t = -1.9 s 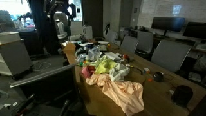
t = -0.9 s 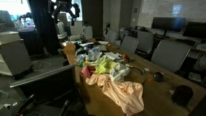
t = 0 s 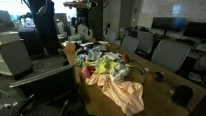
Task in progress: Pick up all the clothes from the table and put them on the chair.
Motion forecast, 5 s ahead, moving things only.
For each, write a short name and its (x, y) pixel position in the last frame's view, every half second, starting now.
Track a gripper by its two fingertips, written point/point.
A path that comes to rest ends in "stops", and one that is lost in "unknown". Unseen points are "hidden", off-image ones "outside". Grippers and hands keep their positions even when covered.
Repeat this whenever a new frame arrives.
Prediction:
gripper: (89, 35)/(77, 33) (89, 43)/(78, 42) (88, 52)/(79, 49) (92, 57)/(84, 52) (100, 62)/(94, 59) (99, 64)/(93, 60) (95, 68)/(89, 64) (95, 70)/(90, 66) (94, 72)/(89, 67) (92, 72)/(87, 68) (92, 73)/(87, 68)

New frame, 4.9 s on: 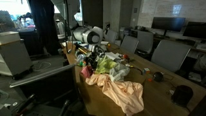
pink towel: (89, 71) (89, 71) (89, 72) (90, 70) (91, 65) (91, 61) (88, 56) (78, 56) (71, 56) (63, 57) (52, 60)
bright yellow-green towel: (105, 66) (105, 66) (105, 66) (105, 66) (107, 64) (108, 63) (107, 63) (103, 65) stops
gripper: (92, 72)/(87, 68) (91, 74)/(86, 69) (90, 74)/(87, 71) (89, 72)/(88, 72) (88, 62)/(88, 62) (85, 53)/(85, 52) (81, 46)/(80, 45) (71, 41)/(71, 40) (62, 37)/(62, 37) (52, 37)/(51, 37) (44, 42)/(43, 42)

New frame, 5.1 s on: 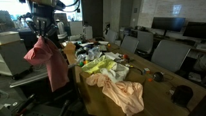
pink towel: (51, 62) (47, 64) (43, 65) (40, 64) (41, 63) (41, 62) (43, 63) (44, 64) (44, 65) (46, 67) (53, 76)
gripper: (44, 44)/(43, 44) (43, 49)/(42, 49) (37, 49)/(36, 49) (35, 49)/(34, 49) (38, 47)/(37, 47) (36, 47)/(35, 47) (36, 48)/(36, 48) (37, 49)/(36, 49) (37, 50)/(37, 49) (39, 50)/(36, 49) (44, 49)/(34, 46)

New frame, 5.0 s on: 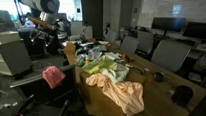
gripper: (44, 49)/(34, 46) (61, 43)/(49, 39) (81, 38)/(72, 35) (92, 44)/(85, 42) (93, 52)/(87, 49) (91, 59)/(86, 56) (92, 65)/(87, 62) (92, 70)/(88, 65) (90, 71)/(87, 66) (90, 72)/(87, 66) (92, 71)/(88, 65)

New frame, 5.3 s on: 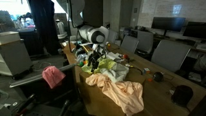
bright yellow-green towel: (102, 66) (102, 66) (102, 66) (102, 66) (102, 66) (102, 66) (102, 66) (99, 63) (94, 56) (87, 52) (80, 56)
gripper: (92, 72)/(89, 67) (94, 73)/(91, 67) (96, 72)/(93, 66) (97, 72)/(93, 67) (97, 73)/(93, 68) (95, 72)/(94, 70) (95, 70)/(95, 70) (94, 60)/(94, 59) (89, 46)/(88, 46) (81, 40)/(80, 40) (74, 37)/(73, 37)

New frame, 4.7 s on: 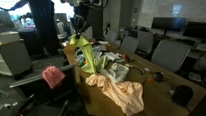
bright yellow-green towel: (85, 51) (78, 58) (71, 57) (63, 59) (57, 63) (57, 66) (56, 66) (54, 65) (51, 65) (49, 64) (50, 65)
gripper: (78, 39)/(78, 38) (72, 37)/(72, 37) (64, 38)/(63, 38) (52, 42)/(51, 42) (48, 46)/(46, 46) (49, 50)/(47, 50) (47, 50)/(45, 50) (42, 50)/(41, 50) (35, 49)/(34, 48) (34, 48)/(33, 47) (37, 49)/(36, 49)

